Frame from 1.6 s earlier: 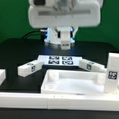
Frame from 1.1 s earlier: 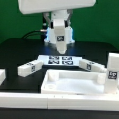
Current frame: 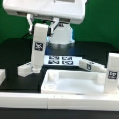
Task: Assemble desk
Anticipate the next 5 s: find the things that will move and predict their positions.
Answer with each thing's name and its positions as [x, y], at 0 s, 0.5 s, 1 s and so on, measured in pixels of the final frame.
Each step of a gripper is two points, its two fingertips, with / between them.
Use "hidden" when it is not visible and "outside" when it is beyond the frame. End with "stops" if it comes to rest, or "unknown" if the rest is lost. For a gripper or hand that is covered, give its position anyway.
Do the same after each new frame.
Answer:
white desk leg: [39, 47] [41, 50] [43, 53] [49, 56] [53, 65] [52, 68] [52, 68] [55, 68] [58, 68] [57, 68] [54, 68]
white desk leg: [112, 74] [112, 74] [112, 74] [112, 74] [112, 74] [111, 74] [112, 74] [113, 74] [115, 74] stops
gripper: [35, 34]/[47, 35] [44, 35]/[55, 36] [39, 39]/[51, 40] [45, 44]/[56, 45] [48, 52]/[59, 53] [47, 56]/[58, 57] [43, 56]/[62, 57] [45, 57]/[70, 57] [48, 59]/[73, 56] [43, 59]/[68, 57] [49, 58]/[59, 58]

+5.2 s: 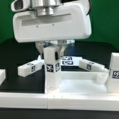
white desk leg: [53, 68] [52, 68] [52, 68] [51, 68] [53, 68] [54, 69] [56, 69] [55, 69] [56, 69] stops
gripper: [46, 59]/[56, 59] [49, 59]/[51, 60] [46, 58]/[56, 60] [40, 58]/[61, 59] [43, 59]/[67, 58] [49, 58]/[59, 59] [50, 59]/[53, 61] [52, 59]/[51, 61] [53, 57]/[67, 60] [47, 58]/[71, 58] [49, 60]/[64, 59]

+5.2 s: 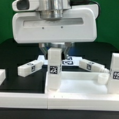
white desk leg: [55, 69] [56, 70] [55, 70] [55, 70] [54, 70] [52, 70] [53, 70] [54, 71] [55, 71] [55, 71] [54, 71]
gripper: [50, 59]/[61, 59] [57, 60]/[63, 62] [62, 60]/[64, 62] [50, 59]/[70, 62] [38, 58]/[64, 56] [44, 57]/[58, 57] [49, 56]/[57, 58] [54, 57]/[54, 60] [50, 56]/[65, 60] [43, 56]/[67, 57] [45, 58]/[60, 58]

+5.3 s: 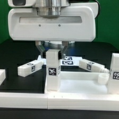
white desk leg: [53, 71] [55, 71] [56, 72] [56, 72] [55, 72] [56, 72] [56, 72] [55, 72] stops
gripper: [47, 58]/[58, 58] [53, 57]/[58, 60] [54, 57]/[56, 60] [54, 58]/[73, 62] [48, 59]/[74, 60] [49, 60]/[70, 61] [53, 60]/[63, 62] [54, 60]/[59, 63] [58, 60]/[57, 63] [58, 59]/[60, 65] [51, 59]/[67, 63]

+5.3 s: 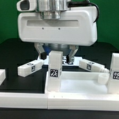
white desk leg: [55, 72] [55, 72] [55, 72] [54, 71] [54, 71] [52, 71] stops
white desk leg: [116, 74] [116, 74] [116, 74] [116, 74] [116, 74] [114, 74] stops
gripper: [45, 59]/[67, 61] [45, 60]/[67, 61] [51, 60]/[61, 61] [56, 59]/[59, 62] [58, 59]/[56, 61] [58, 59]/[53, 62] [70, 47]/[63, 52] [69, 48]/[62, 54] [83, 49]/[82, 57] [85, 52]/[85, 59] [91, 55]/[92, 63]

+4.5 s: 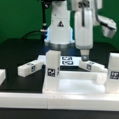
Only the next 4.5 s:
white desk leg: [53, 71] [53, 71] [53, 71] [53, 71] [53, 71] [53, 71] [53, 71] [57, 71] [62, 72] [96, 69]
white desk top: [81, 84] [81, 84] [81, 84] [81, 84] [81, 84] [80, 83] [80, 81] [78, 80] [75, 78] [78, 76]
white desk leg: [114, 74] [114, 74] [114, 74] [114, 74] [114, 74] [113, 73] [113, 72] [111, 67] [109, 62] [101, 54]
white desk leg: [93, 66] [93, 66] [93, 66] [93, 66] [93, 66] [93, 66] [93, 66] hidden hidden [97, 66]
gripper: [85, 52]/[85, 59] [91, 55]/[92, 63] [84, 62]/[84, 68] [79, 71]/[79, 79] [82, 74]/[83, 81] [82, 77]/[82, 78] [81, 75]/[81, 76] [71, 68]/[72, 68] [65, 67]/[66, 67] [60, 67]/[61, 68]

